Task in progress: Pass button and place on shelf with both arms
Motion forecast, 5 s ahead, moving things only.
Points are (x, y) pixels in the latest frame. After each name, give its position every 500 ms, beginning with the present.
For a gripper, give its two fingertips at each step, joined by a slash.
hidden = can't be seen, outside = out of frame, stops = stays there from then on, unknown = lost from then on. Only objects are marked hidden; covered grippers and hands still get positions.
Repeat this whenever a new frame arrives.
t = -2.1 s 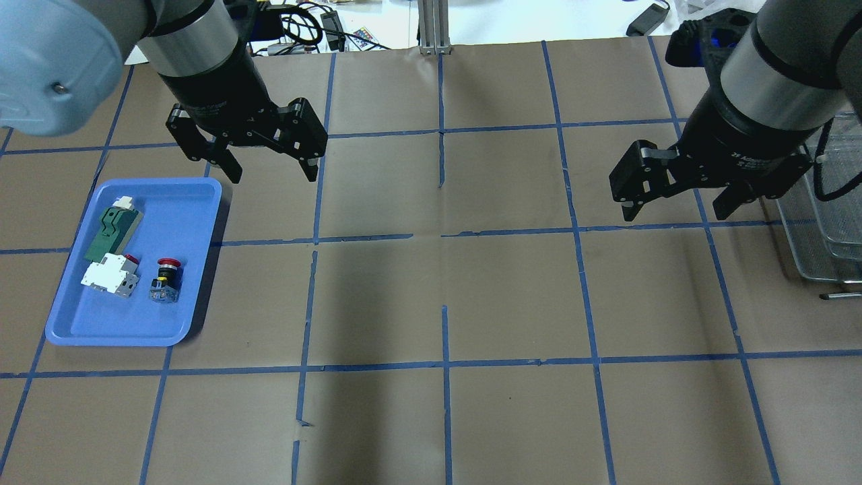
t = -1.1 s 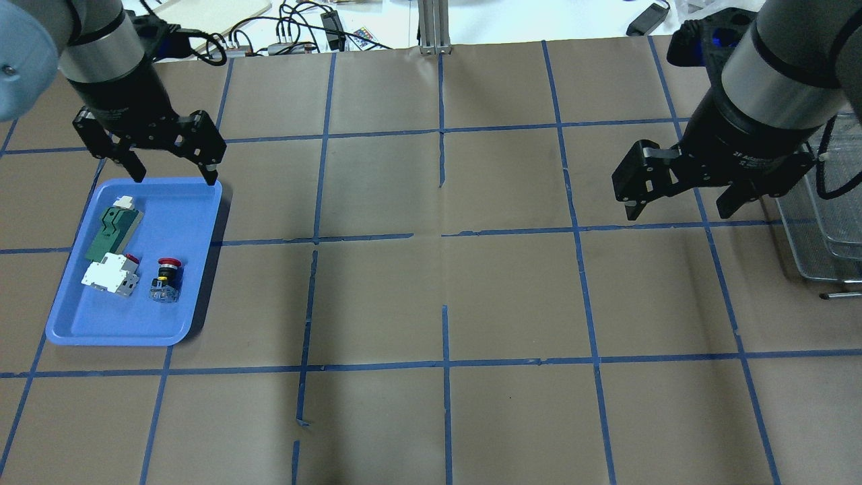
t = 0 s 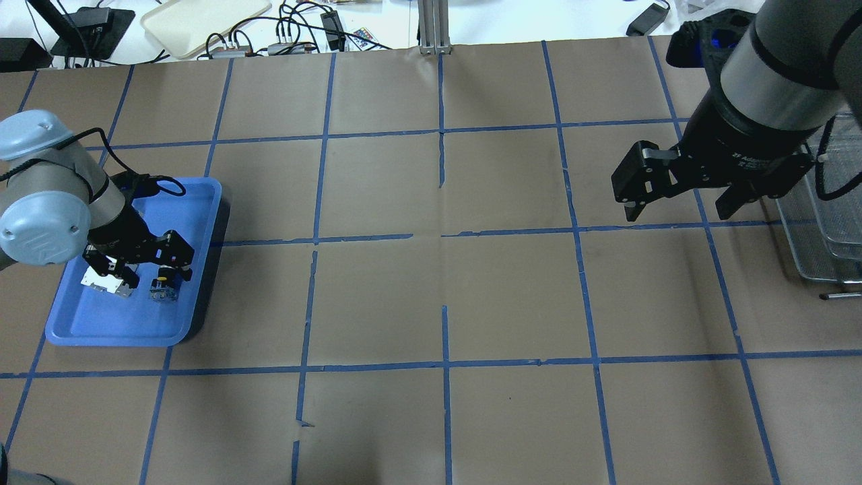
red-capped push button: (166, 279) (166, 279) (166, 279) (168, 270) (180, 235) (266, 207) (352, 179) (433, 153) (464, 142) (496, 133) (535, 132)
robot's left gripper: (141, 283)/(189, 276) (145, 299)/(190, 291) (153, 299)/(184, 295) (158, 294)/(174, 294) (158, 254)/(170, 260) (227, 211)/(233, 222) (334, 161)/(338, 176) (404, 167)/(409, 182) (432, 157)/(440, 173) (483, 148)/(490, 167) (518, 142)/(523, 162)
robot's right gripper: (632, 213)/(717, 212) (631, 215)/(714, 214) (631, 217)/(713, 217) (636, 218)/(719, 219) (638, 213)/(720, 221) (647, 197)/(727, 217) (608, 160)/(676, 204) (609, 104)/(649, 172) (607, 88)/(633, 160) (590, 79)/(608, 147) (587, 66)/(599, 132)

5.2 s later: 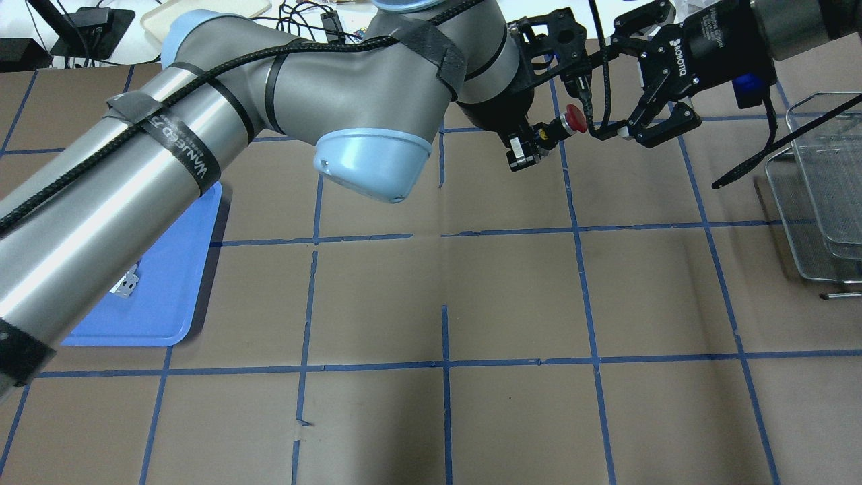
robot's right gripper: (586, 69)/(597, 134) (577, 79)/(588, 142) (562, 87)/(575, 150) (560, 89)/(573, 152) (558, 93)/(572, 155) (558, 97)/(571, 158) (554, 108)/(567, 169) (547, 113)/(561, 173) (547, 117)/(562, 176) (546, 125)/(561, 183) (542, 139)/(551, 177)

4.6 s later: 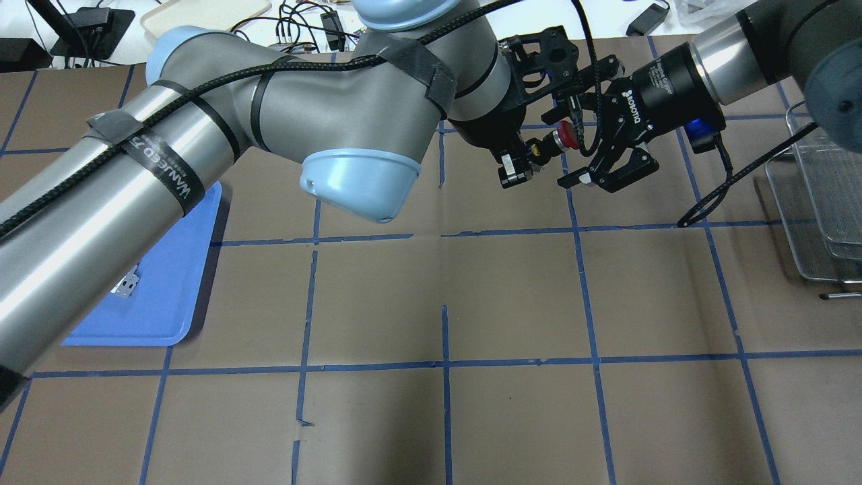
red-capped push button: (547, 147) (548, 147) (550, 148) (550, 148) (572, 147) (628, 146) (757, 142) (853, 139) hidden hidden hidden
robot's left gripper: (518, 154)/(523, 174) (518, 154)/(524, 174) (519, 154)/(524, 175) (515, 150)/(523, 176) (484, 132)/(502, 187) (393, 149)/(426, 192) (271, 161)/(322, 196) (201, 160)/(271, 169) (192, 151)/(264, 144) (198, 154)/(269, 144) (197, 156)/(269, 147)
robot's right gripper: (546, 126)/(560, 183) (542, 141)/(550, 175) (542, 144)/(548, 169) (543, 143)/(548, 165) (551, 141)/(557, 163) (603, 140)/(615, 162) (726, 145)/(749, 160) outside outside outside outside

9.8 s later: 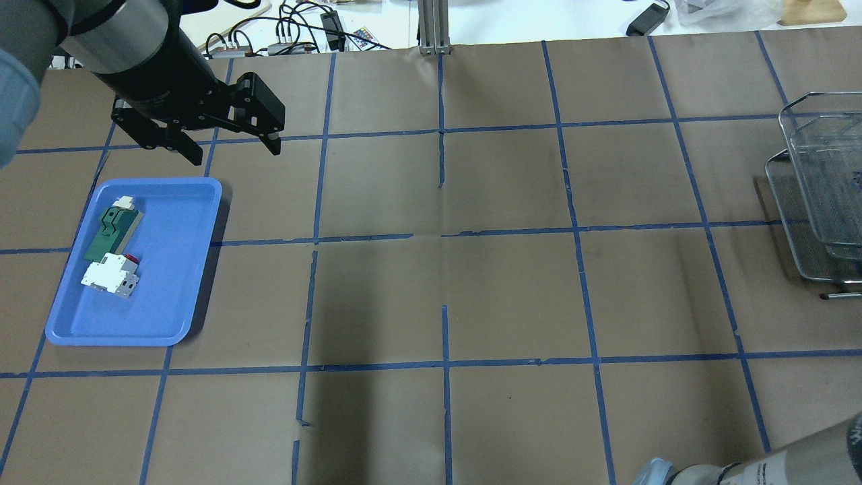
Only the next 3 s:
robot's right gripper: outside outside outside (749, 149)/(828, 144) (646, 195)/(720, 200) (610, 174)/(684, 177) (619, 163)/(694, 164)

